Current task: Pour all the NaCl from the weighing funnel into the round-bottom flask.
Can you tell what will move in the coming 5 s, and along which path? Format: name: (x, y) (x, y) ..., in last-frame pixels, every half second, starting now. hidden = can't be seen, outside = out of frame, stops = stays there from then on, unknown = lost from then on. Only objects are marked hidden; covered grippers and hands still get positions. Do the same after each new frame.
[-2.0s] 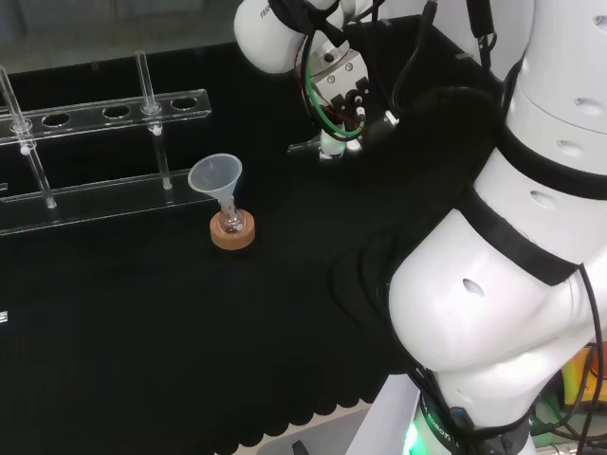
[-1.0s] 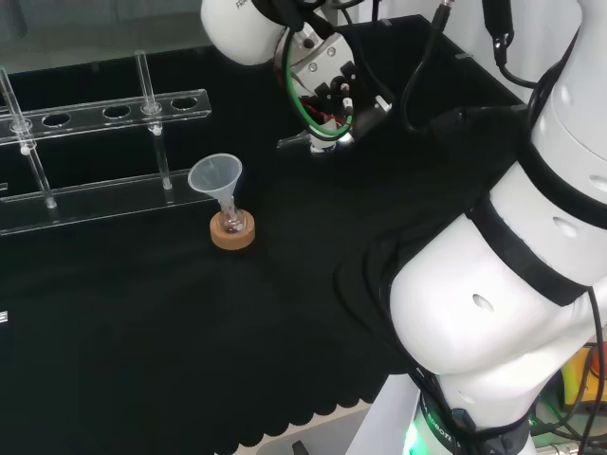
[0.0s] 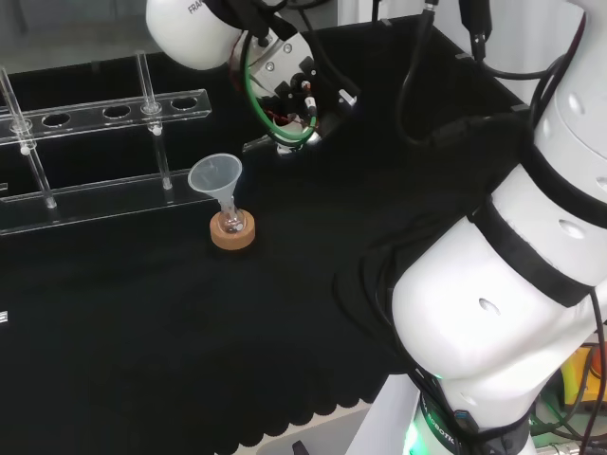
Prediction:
glass weighing funnel: (275, 138) (264, 140) (259, 142) (256, 141) (252, 145) (254, 144) (243, 146) (241, 147) (238, 147) (242, 150) (245, 148)
robot's hand: (295, 142) (283, 143) (279, 146) (280, 144) (271, 148) (275, 145) (259, 147) (261, 145) (259, 142) (264, 141) (266, 139)

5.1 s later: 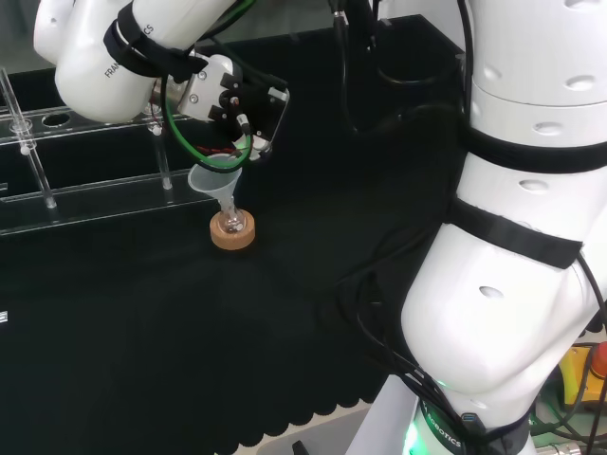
glass weighing funnel: (246, 148) (241, 150) (241, 149) (245, 148) (244, 149) (240, 150) stops
robot's hand: (265, 139) (263, 140) (264, 139) (265, 135) (264, 135) (261, 135) (262, 134) (256, 131) (255, 130) (245, 129) (255, 128)

